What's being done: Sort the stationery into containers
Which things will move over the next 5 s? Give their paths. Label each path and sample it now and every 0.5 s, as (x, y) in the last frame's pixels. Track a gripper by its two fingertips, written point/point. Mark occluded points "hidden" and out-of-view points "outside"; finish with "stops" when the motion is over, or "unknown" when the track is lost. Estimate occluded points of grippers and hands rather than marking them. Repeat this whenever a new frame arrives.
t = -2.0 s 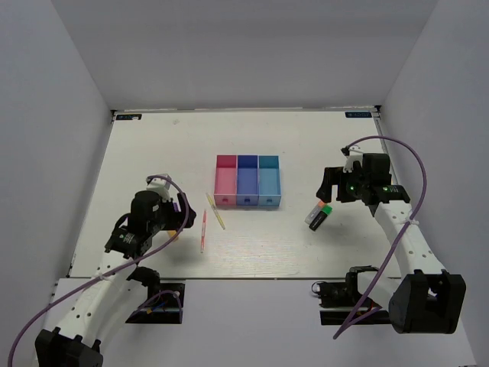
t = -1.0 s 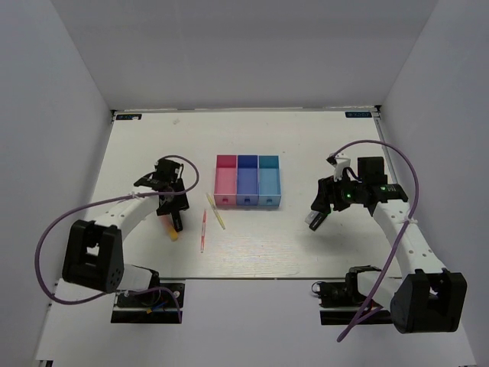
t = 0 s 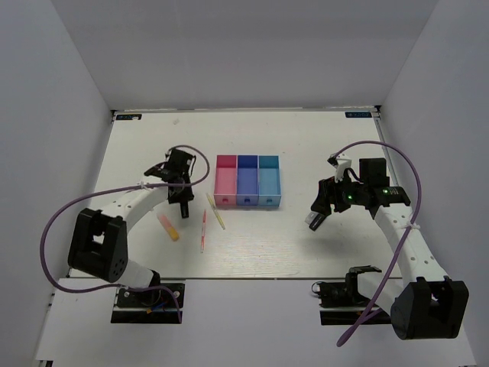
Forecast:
black highlighter with purple cap: (183, 203) (222, 167) (227, 181) stops
peach highlighter with yellow-orange cap: (168, 227) (168, 227) (168, 227) (168, 227) (169, 226) (176, 224) (193, 214) (234, 179) (248, 174) (248, 174) (248, 178)
robot's left gripper: (181, 200)/(188, 199) (219, 161)/(226, 160) (220, 171)/(232, 171) (187, 196)/(198, 193) (165, 225)/(177, 219) (167, 224)/(172, 221) (189, 208)/(194, 206) (237, 171)/(243, 171) (246, 170)/(252, 170) (247, 170)/(253, 170) (245, 174)/(252, 175)

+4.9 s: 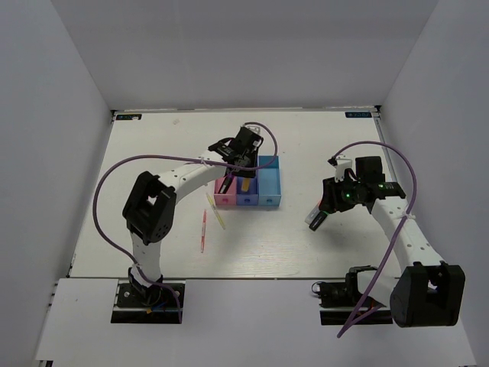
grey highlighter with orange cap: (315, 211) (315, 211) (315, 211) (316, 212) (314, 211) (314, 207) (301, 184) (251, 162) (244, 167) (245, 177) (245, 179)
black highlighter with green cap: (320, 218) (320, 218) (320, 218) (321, 219) (322, 220) (334, 224) (342, 227) stops
robot's left gripper: (245, 173)/(252, 175) (246, 172)/(252, 173) (255, 189)/(270, 198) (228, 221)/(243, 230) (229, 230)/(244, 242) (219, 236)/(235, 246) (216, 237)/(231, 247) (213, 237)/(229, 247) (211, 236)/(229, 245) (246, 233)/(246, 233) (302, 211)/(318, 221)
robot's right gripper: (320, 207)/(329, 204) (323, 210)/(330, 208) (322, 214)/(328, 214) (316, 207)/(324, 208) (312, 208)/(323, 208) (311, 205)/(315, 205) (298, 184)/(302, 183) (248, 159)/(251, 158) (239, 161)/(248, 159) (281, 154)/(282, 154) (343, 190)/(352, 191)

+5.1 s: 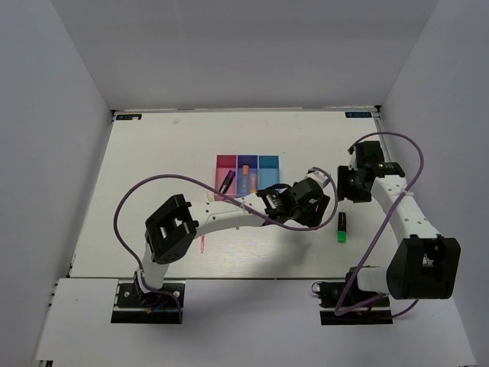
black highlighter with green cap: (342, 227) (342, 227) (340, 227) (332, 216) (296, 184) (235, 172) (224, 171) (221, 183) (221, 183) (221, 183) hidden
thin pink pen: (203, 231) (203, 231) (203, 231) hidden (203, 231) (203, 231) (203, 231) (209, 230) (223, 228) stops
robot's left gripper: (304, 211)/(320, 220) (289, 221)/(305, 229) (274, 219)/(291, 228) (229, 213)/(247, 220) (178, 229)/(196, 228) (182, 233)/(198, 232) (187, 231)/(203, 230) (191, 231)/(201, 230) (197, 227)/(207, 226) (203, 217)/(216, 215) (212, 215)/(224, 212)
robot's right gripper: (338, 200)/(352, 201) (331, 223)/(345, 224) (333, 227)/(344, 228) (331, 226)/(337, 227) (291, 173)/(295, 172) (226, 172)/(231, 171) (223, 170)/(229, 169) (221, 171)/(230, 169) (243, 170)/(249, 168) (266, 208)/(268, 206) (269, 210)/(271, 208)

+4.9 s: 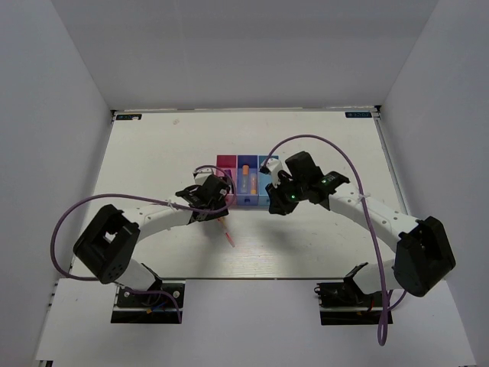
thin pink pen: (224, 228) (224, 228) (205, 232) (200, 236) (198, 238) (204, 233) (245, 194) (266, 177) (267, 181) stops
robot's left gripper: (211, 214)/(223, 211) (210, 219)/(222, 216) (198, 227)/(211, 225) (190, 238)/(203, 236) (196, 240)/(199, 239) (195, 245)/(196, 245) (253, 186)/(253, 186) (270, 168)/(272, 168) (263, 173)/(263, 173) (192, 192)/(199, 187) (200, 191)/(206, 185)
robot's right gripper: (270, 211)/(271, 209) (271, 207)/(273, 205) (272, 205)/(273, 203) (273, 203)/(274, 201) (275, 200)/(277, 198) (274, 202)/(284, 192) (309, 181)/(309, 181) (321, 174)/(321, 174) (319, 176)/(320, 176) stops

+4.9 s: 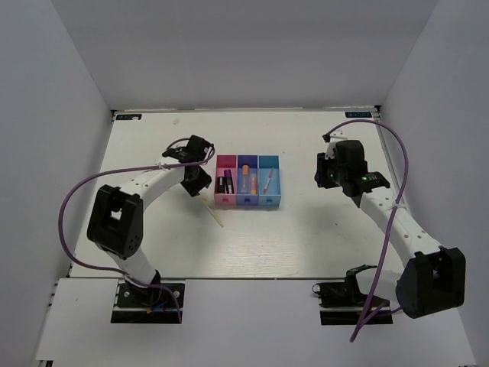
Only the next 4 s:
thin yellow pen: (211, 210) (211, 210) (211, 210) (208, 213) (204, 221) (236, 191) (264, 166) (267, 172) (266, 178)
robot's left gripper: (198, 193)/(205, 188) (198, 198)/(204, 192) (199, 205)/(206, 200) (198, 209)/(202, 206) (198, 209)/(199, 209) (216, 193)/(217, 192) (267, 147)/(268, 147) (262, 158)/(270, 158) (227, 174)/(251, 176)
robot's right gripper: (316, 177)/(322, 176) (319, 176)/(324, 176) (319, 176)/(324, 176) (320, 176)/(325, 175) (321, 175)/(326, 175) (320, 175)/(326, 175) (323, 173)/(329, 173) (324, 175)/(333, 175) (325, 179)/(347, 179)

